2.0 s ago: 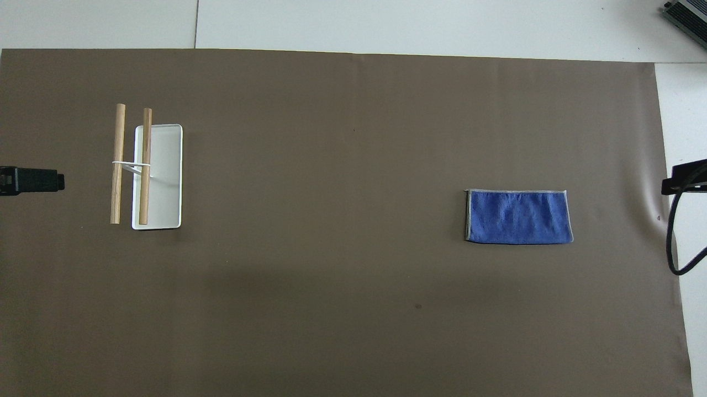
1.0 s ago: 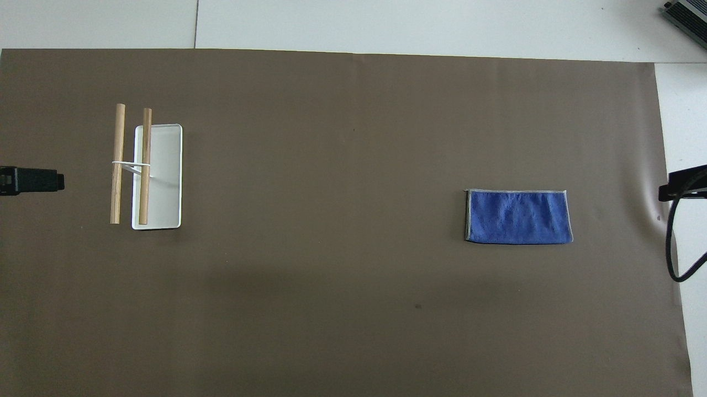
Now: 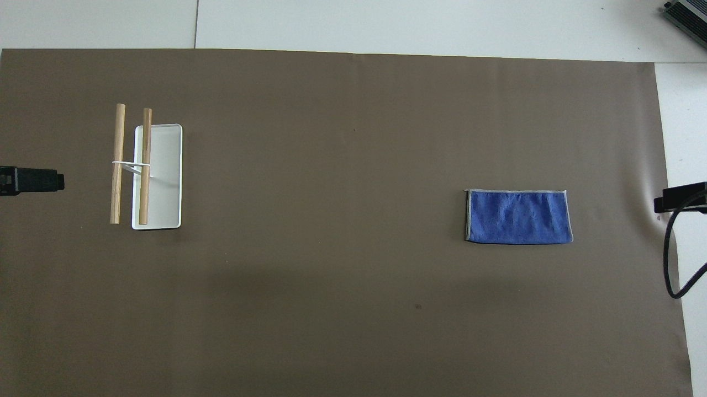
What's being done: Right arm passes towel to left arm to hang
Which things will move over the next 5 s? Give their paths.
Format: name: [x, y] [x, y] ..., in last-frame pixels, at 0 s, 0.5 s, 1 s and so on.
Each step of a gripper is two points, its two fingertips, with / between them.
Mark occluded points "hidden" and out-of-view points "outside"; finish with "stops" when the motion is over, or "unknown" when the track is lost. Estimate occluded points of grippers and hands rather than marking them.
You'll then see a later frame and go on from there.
blue towel: [519, 217] [519, 217] [519, 217] [519, 217] [519, 217] [519, 217] [519, 217] [515, 212] [513, 179] [482, 149] [418, 145]
robot's left gripper: [57, 181]/outside [57, 181]/outside [57, 181]/outside [57, 181]/outside [57, 181]/outside [57, 181]/outside [59, 182]/outside [47, 188]/outside [43, 189]/outside [47, 190]/outside [105, 171]/[60, 196]
robot's right gripper: outside/[660, 206] [685, 212]/[630, 207] [631, 207]/[584, 208] [587, 205]/[547, 209] [563, 208]/[525, 214] [556, 213]/[519, 219] [554, 215]/[520, 221] [536, 214]/[529, 214] [537, 179]/[536, 179] [498, 145]/[496, 145] [431, 145]/[429, 144]

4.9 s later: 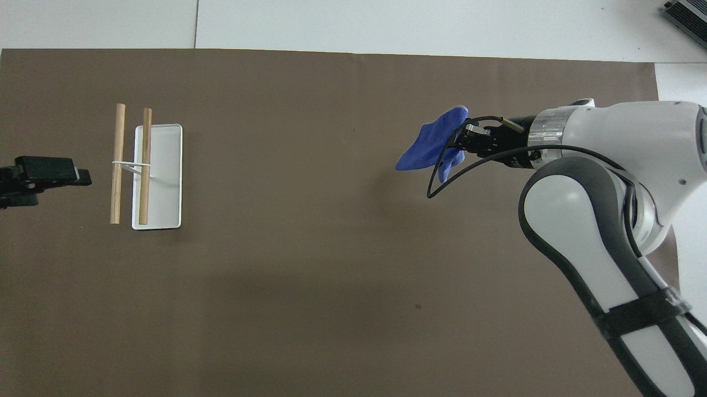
blue towel: [436, 143] [376, 148] [336, 151] [309, 156] [302, 159] [301, 158] [292, 160] [268, 148] [199, 123] [173, 128] [146, 139]
robot's left gripper: [83, 178]/[32, 197] [157, 155]/[125, 190] [222, 148]/[203, 184] [273, 136]/[263, 171] [275, 132]/[269, 160] [270, 143]/[269, 146] [268, 141]/[268, 142] [249, 111]/[248, 112] [176, 93]/[176, 94] [149, 96]/[148, 97] [108, 116]/[108, 117]
robot's right gripper: [451, 143]/[450, 142] [391, 141]/[390, 139] [340, 143]/[339, 141] [326, 148]/[326, 146] [320, 151]/[320, 149] [320, 151]/[320, 149] [321, 157]/[320, 142] [381, 152]/[366, 114] [482, 131]/[444, 121] [557, 140]/[510, 134] [638, 168]/[583, 157]

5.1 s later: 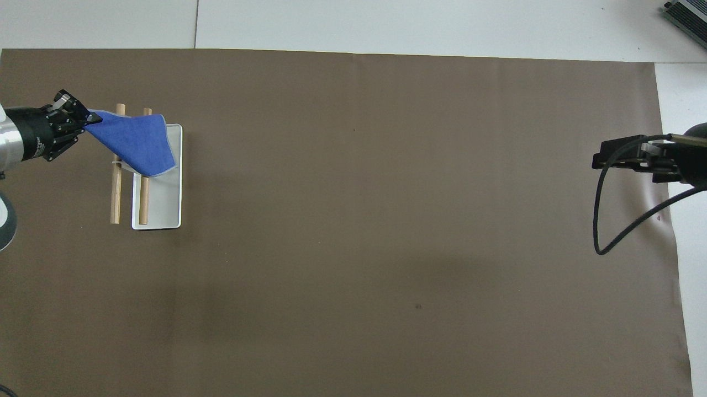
blue towel: [136, 141] [107, 153] [115, 152] [122, 149] [126, 145] [130, 148] [140, 153] stops
robot's left gripper: [94, 118]/[93, 119] [50, 126]/[50, 127] [57, 123]/[56, 124] [68, 112]/[67, 113] [76, 106]/[76, 107] [81, 108]/[79, 112] [80, 96]/[69, 123] [89, 111]/[71, 134] [59, 140]/[27, 149] [61, 155]/[26, 160] [59, 148]/outside
robot's right gripper: [655, 175]/[598, 162] outside/[676, 183] outside/[658, 186] outside/[648, 187] outside/[647, 189] outside/[652, 186] stops

